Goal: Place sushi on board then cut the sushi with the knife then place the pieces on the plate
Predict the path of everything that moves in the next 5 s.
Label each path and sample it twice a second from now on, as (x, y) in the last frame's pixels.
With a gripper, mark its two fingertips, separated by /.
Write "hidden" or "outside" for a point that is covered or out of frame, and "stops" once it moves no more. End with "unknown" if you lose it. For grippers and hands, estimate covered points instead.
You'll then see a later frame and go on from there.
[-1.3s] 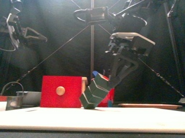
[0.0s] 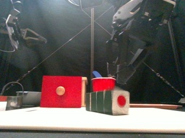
green toy sushi roll: (108, 102) (108, 103) (108, 103) (108, 103) (107, 101) (106, 100) (106, 98) (113, 98) (118, 97) (114, 100) (111, 103)
left gripper: (46, 41)/(46, 43) (46, 42)/(45, 43) (46, 43)/(45, 44) (44, 46)/(44, 47) (44, 47)/(43, 48) (44, 47)/(43, 48) (44, 47)/(43, 48) (44, 47)/(43, 48) (44, 48)/(43, 49) (43, 49)/(43, 50) (43, 49)/(42, 50)
right gripper: (122, 84)/(112, 77) (132, 82)/(120, 80) (109, 72)/(119, 82) (99, 86)/(118, 91) (93, 95)/(116, 97) (92, 100)/(114, 102) (92, 105)/(113, 106) (98, 107)/(120, 107) (101, 107)/(124, 107) (94, 100)/(122, 101) (89, 95)/(124, 96)

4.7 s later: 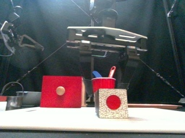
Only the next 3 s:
left gripper: (43, 49)/(42, 50) (43, 49)/(42, 50) (46, 44)/(45, 45) (49, 36)/(48, 37) (50, 33)/(49, 35) (51, 35)/(50, 36) (52, 36)/(51, 37)
right gripper: (90, 97)/(121, 98) (88, 93)/(125, 94) (84, 48)/(107, 61) (96, 50)/(97, 62) (119, 58)/(118, 60) (126, 65)/(127, 69) (113, 71)/(118, 75)

